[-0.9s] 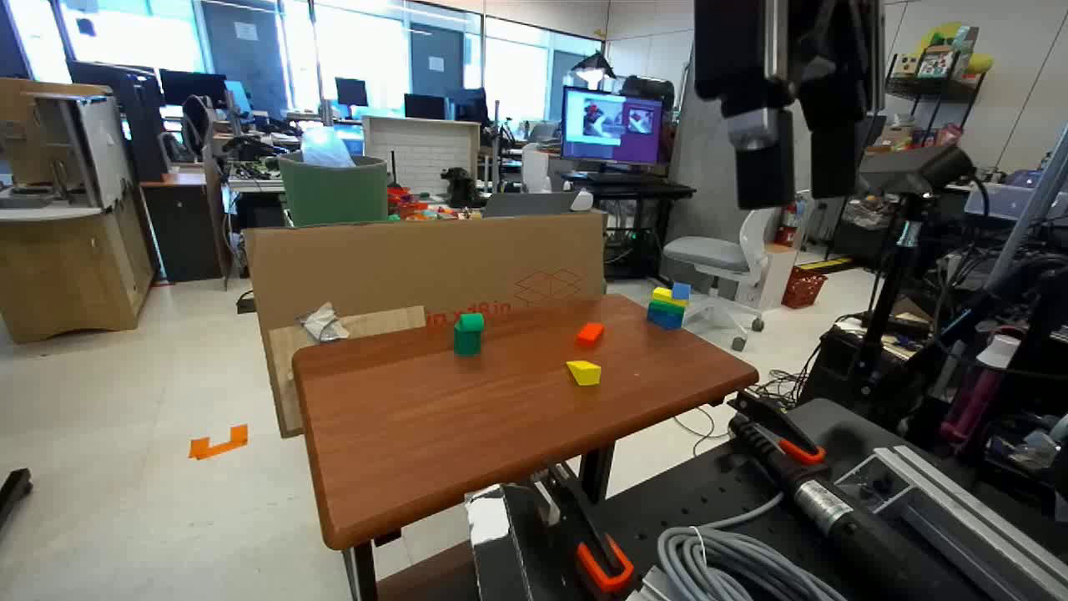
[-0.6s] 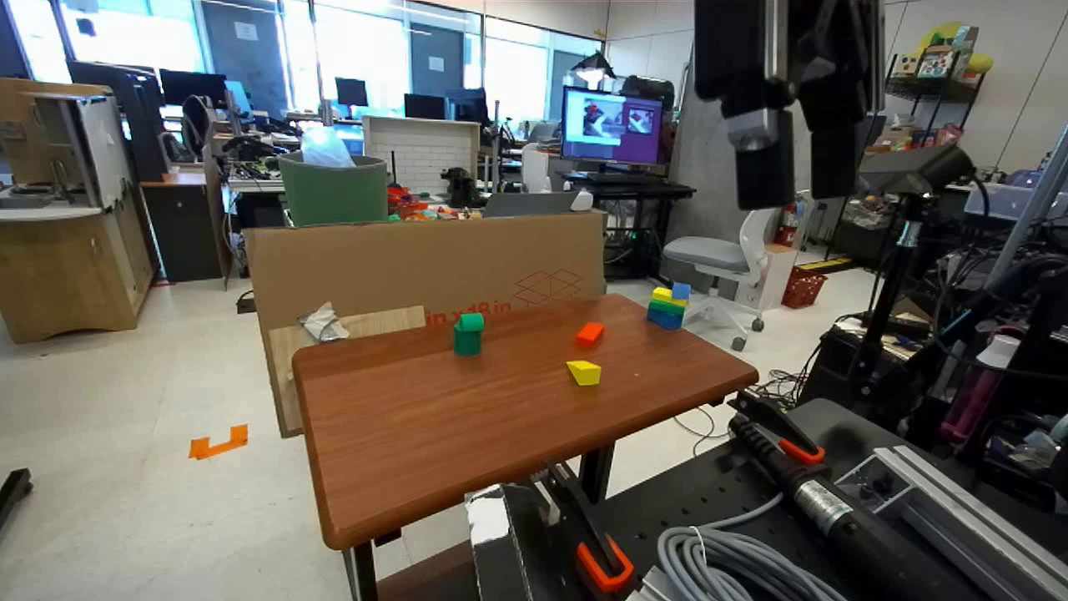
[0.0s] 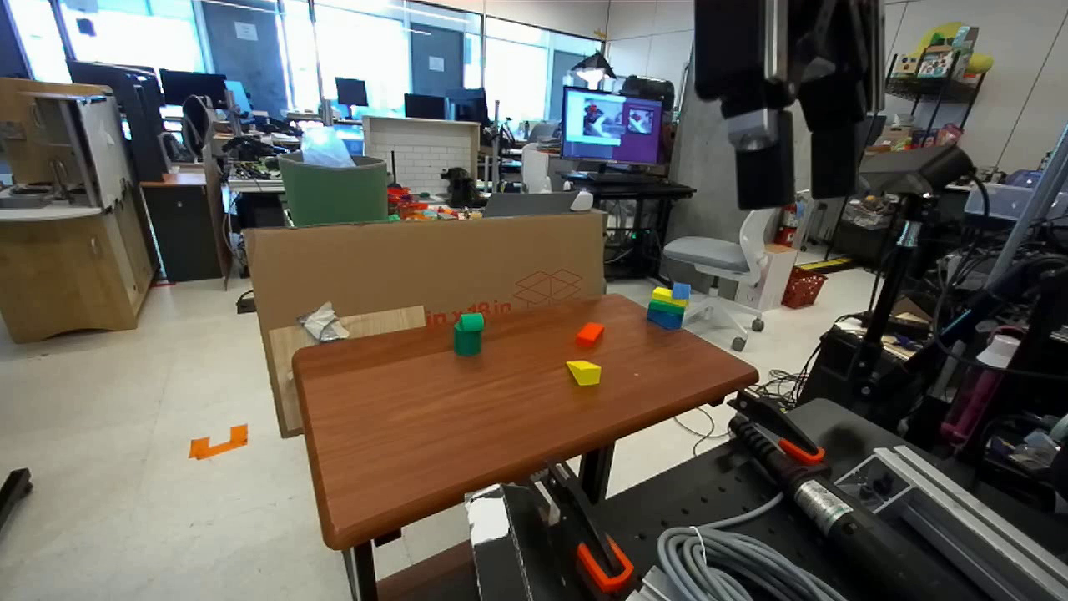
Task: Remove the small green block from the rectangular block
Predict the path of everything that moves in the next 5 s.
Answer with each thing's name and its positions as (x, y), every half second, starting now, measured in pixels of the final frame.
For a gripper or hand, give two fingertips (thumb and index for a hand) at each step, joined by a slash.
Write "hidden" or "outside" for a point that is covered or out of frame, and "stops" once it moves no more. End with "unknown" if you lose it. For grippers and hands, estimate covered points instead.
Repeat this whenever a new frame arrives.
human hand: outside outside (985, 329)/(953, 361) (944, 355)/(906, 388) (919, 381)/(874, 414) (920, 401)/(882, 413) (920, 421)/(889, 433) (916, 436)/(901, 451) outside outside outside
gripper: (837, 193)/(775, 205) (755, 178)/(675, 184) (614, 165)/(532, 165) (533, 166)/(461, 173) (498, 199)/(433, 206) (488, 246)/(426, 253) (493, 266)/(432, 276) (495, 285)/(435, 296) (498, 302)/(438, 311) (502, 313)/(445, 323) (487, 320)/(457, 326)

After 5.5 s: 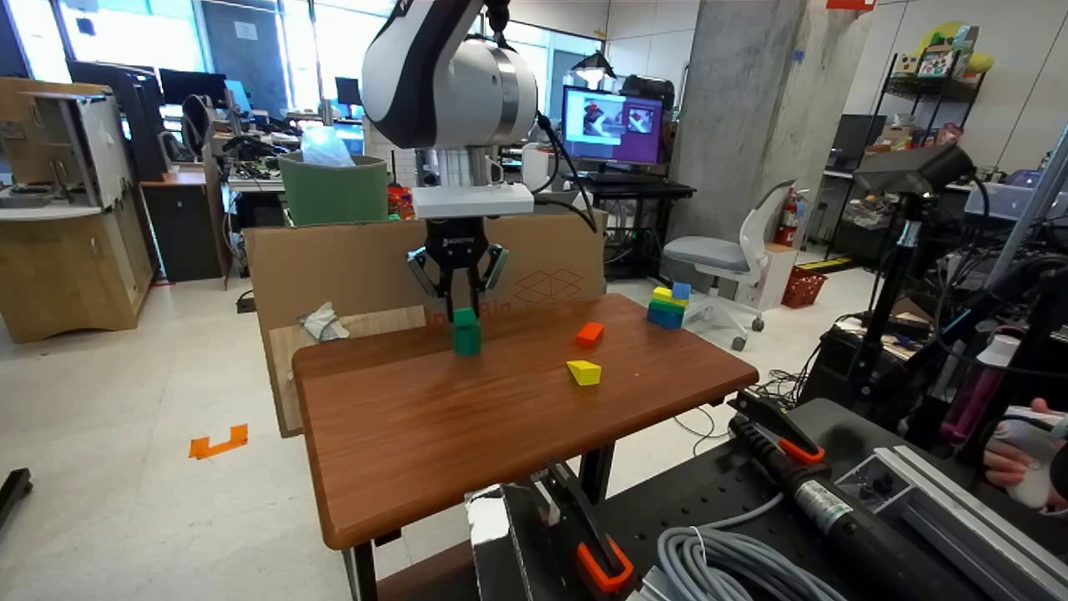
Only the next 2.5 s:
small green block: (464, 317) (458, 338) (494, 396) (497, 406) stops
human hand: (1038, 402)/(998, 429) (1040, 494)/(1050, 514) outside outside outside outside
gripper: (475, 316)/(454, 320) (468, 336)/(445, 343) (503, 391)/(482, 403) (514, 398)/(485, 419) (505, 332)/(445, 365) (530, 221)/(459, 244)

